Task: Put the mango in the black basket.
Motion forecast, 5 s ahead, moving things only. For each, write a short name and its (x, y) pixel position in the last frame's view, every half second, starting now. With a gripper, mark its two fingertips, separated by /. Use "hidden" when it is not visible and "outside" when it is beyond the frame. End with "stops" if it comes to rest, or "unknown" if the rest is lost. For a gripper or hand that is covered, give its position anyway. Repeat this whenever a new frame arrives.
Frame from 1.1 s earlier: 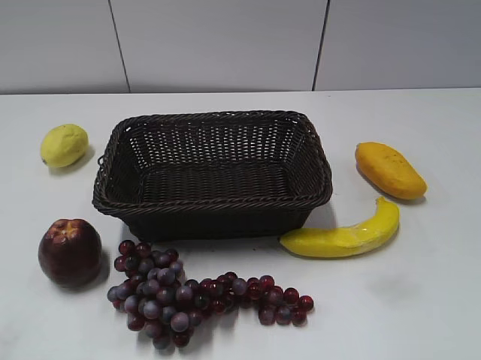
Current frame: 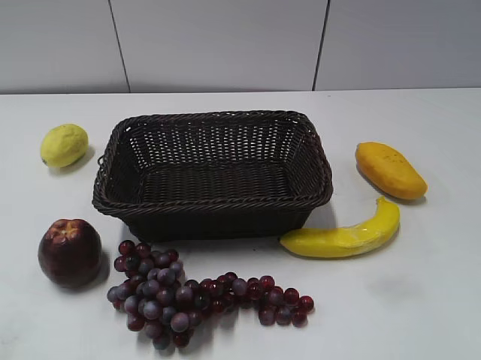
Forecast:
orange mango: (391, 170) (391, 170) (391, 170) (348, 110) (304, 50) (269, 44) (244, 110) (218, 175) (219, 182) stops
robot's right gripper: outside (452, 132)/outside (399, 163)/(430, 152) (390, 185)/(416, 173) (370, 88)/(397, 80) (223, 51)/(248, 28) (228, 174)/(227, 144) (233, 189)/(232, 159) (257, 93)/(269, 56) (405, 20)/(442, 10) outside

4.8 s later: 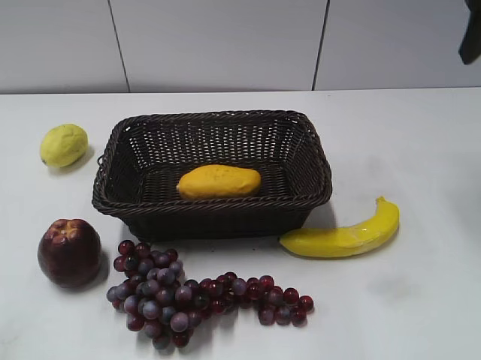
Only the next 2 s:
robot's right gripper: (474, 52)/outside outside outside outside outside

